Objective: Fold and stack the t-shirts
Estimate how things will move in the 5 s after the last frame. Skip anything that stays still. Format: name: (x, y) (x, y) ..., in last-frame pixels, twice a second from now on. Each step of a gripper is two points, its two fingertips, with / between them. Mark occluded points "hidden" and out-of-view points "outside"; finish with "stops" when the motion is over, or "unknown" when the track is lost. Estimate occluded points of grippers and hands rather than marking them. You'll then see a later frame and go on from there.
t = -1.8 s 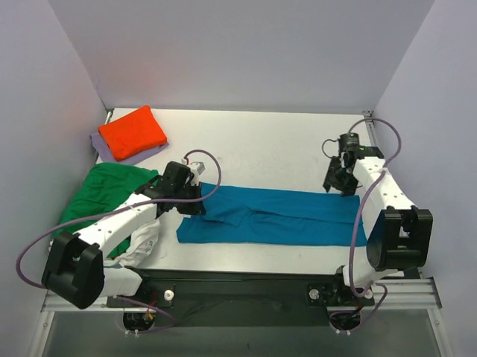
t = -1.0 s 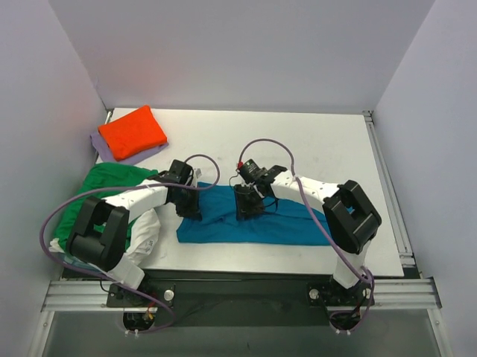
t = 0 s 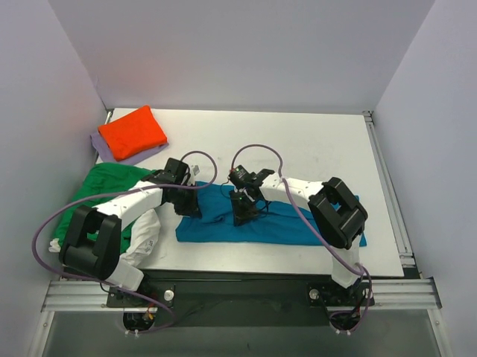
robot's left gripper: (201, 216)/(201, 216) (201, 217)/(201, 217) (208, 224)/(208, 224) (208, 228)/(216, 228) (203, 216)/(216, 215) (195, 188)/(210, 184) (206, 200)/(219, 197) (208, 180)/(221, 177) (211, 156)/(225, 154) (213, 197)/(227, 195) (211, 191)/(224, 188)
robot's right gripper: (235, 225)/(237, 225) (237, 224)/(237, 224) (245, 218)/(245, 218) (253, 222)/(253, 222) (252, 222)/(258, 222) (273, 201)/(281, 203) (292, 206)/(300, 208) (290, 211)/(298, 213) (289, 213)/(297, 216) (297, 225)/(305, 228) (294, 230)/(302, 233)

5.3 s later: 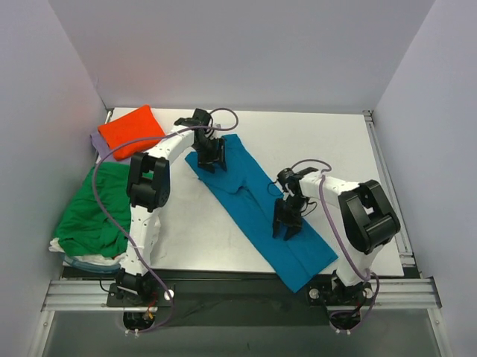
teal t-shirt: (261, 211) (259, 210) (258, 209) (255, 206) (245, 194) (243, 192) stops
robot's left gripper: (213, 172)/(226, 169) (214, 161)/(227, 160) (216, 169)/(230, 166) (220, 169)/(233, 166) (224, 154)/(237, 150) (226, 140)/(238, 136) (222, 153)/(238, 151) (206, 242)/(223, 240) (205, 256)/(222, 253) (212, 256)/(223, 254) (221, 257)/(224, 257)
robot's right gripper: (274, 237)/(282, 240) (265, 227)/(274, 229) (275, 239)/(283, 240) (265, 242)/(273, 243) (246, 230)/(254, 233) (244, 215)/(253, 217) (267, 244)/(276, 245) (271, 258)/(278, 258) (269, 257)/(276, 257) (265, 253)/(272, 253) (270, 255)/(271, 255)

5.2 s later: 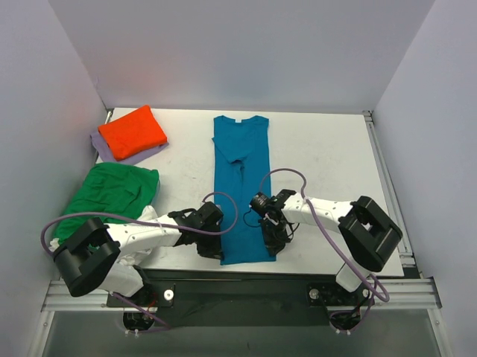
teal t-shirt: (243, 191) (244, 192) (244, 193) (244, 195) (243, 196) (242, 199) (240, 202) (239, 200) (240, 193) (241, 187) (240, 184)
robot's left gripper: (222, 258)/(223, 258) (222, 258)/(223, 258) (221, 258)/(222, 258) (218, 261)/(219, 261) (216, 262)/(217, 262) (213, 263)/(214, 263) (211, 261)/(212, 261) (207, 251)/(209, 251) (209, 228)/(210, 228) (214, 204)/(215, 204) (215, 191)/(216, 191)
robot's right gripper: (271, 256)/(271, 256) (277, 255)/(277, 255) (282, 258)/(282, 258) (277, 261)/(285, 262) (272, 263)/(276, 264) (272, 267)/(272, 267) (274, 267)/(274, 267) (273, 254)/(273, 254) (273, 227)/(273, 227) (269, 205)/(269, 205) (268, 190)/(268, 190)

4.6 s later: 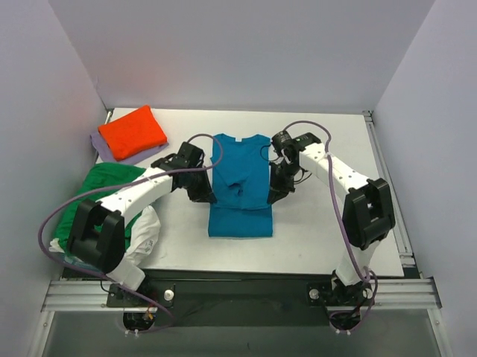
teal t-shirt: (241, 187) (240, 184) (240, 184) (240, 184) (240, 184) (237, 184) (231, 185) (228, 189) (226, 193) stops
robot's left gripper: (215, 201)/(216, 200) (215, 191)/(216, 190) (207, 189)/(221, 184) (216, 204)/(230, 204) (223, 214)/(236, 215) (224, 221)/(237, 224) (224, 225)/(238, 228) (210, 235)/(225, 239) (187, 230)/(205, 228) (193, 227)/(210, 225) (202, 217)/(218, 214)
robot's right gripper: (269, 203)/(269, 203) (267, 189)/(267, 189) (259, 182)/(267, 184) (249, 194)/(257, 196) (242, 201)/(251, 203) (239, 196)/(247, 198) (229, 160)/(237, 163) (247, 166)/(255, 170) (259, 219)/(267, 222) (259, 232)/(266, 234) (260, 235)/(264, 236)

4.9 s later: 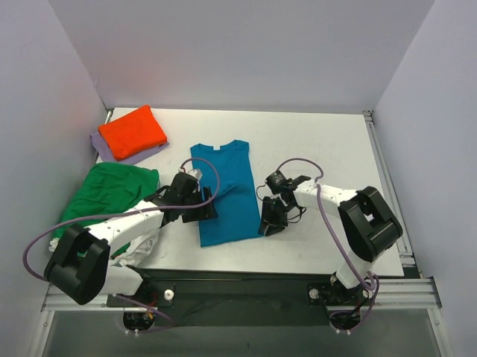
teal t-shirt: (226, 194) (225, 194) (224, 194) (224, 194) (225, 194) (225, 195) (225, 195) (225, 197) (227, 203) (231, 210) (232, 210)
robot's left gripper: (201, 218)/(218, 215) (202, 208)/(218, 204) (196, 196)/(212, 191) (190, 197)/(206, 193) (193, 243)/(208, 240) (196, 245)/(205, 243) (200, 245)/(200, 245) (198, 246)/(198, 246) (197, 249)/(197, 249) (195, 250)/(195, 250) (199, 236)/(199, 236)
robot's right gripper: (260, 234)/(264, 235) (259, 236)/(263, 237) (259, 236)/(262, 237) (260, 237)/(262, 237) (259, 238)/(260, 238) (258, 239)/(259, 239) (258, 239)/(259, 239) (261, 240)/(261, 240) (263, 241)/(263, 242) (273, 248)/(273, 248) (274, 226)/(274, 226)

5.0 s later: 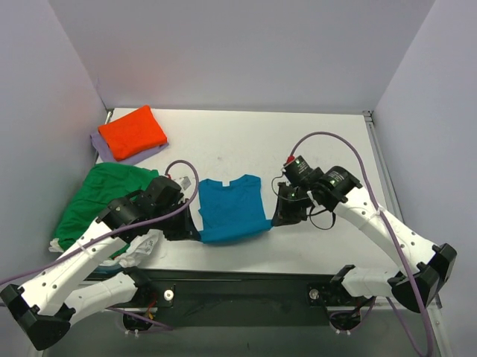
teal t-shirt: (233, 210) (236, 208) (238, 202) (237, 201) (236, 200) (236, 199) (236, 199) (236, 199) (237, 199) (240, 199) (241, 197)
robot's left gripper: (200, 236)/(200, 236) (205, 219)/(205, 219) (202, 202)/(202, 202) (199, 194)/(199, 194) (185, 185)/(199, 176) (187, 193)/(202, 185) (197, 212)/(211, 203) (203, 215)/(216, 205) (204, 216)/(218, 205) (214, 211)/(227, 201) (227, 204)/(229, 203)
robot's right gripper: (273, 223)/(274, 223) (276, 198)/(276, 198) (269, 175)/(270, 175) (260, 163)/(261, 164) (252, 155)/(265, 158) (256, 169)/(268, 171) (244, 185)/(254, 187) (249, 201)/(258, 203) (251, 203)/(259, 204) (250, 203)/(258, 205) (247, 206)/(256, 208)

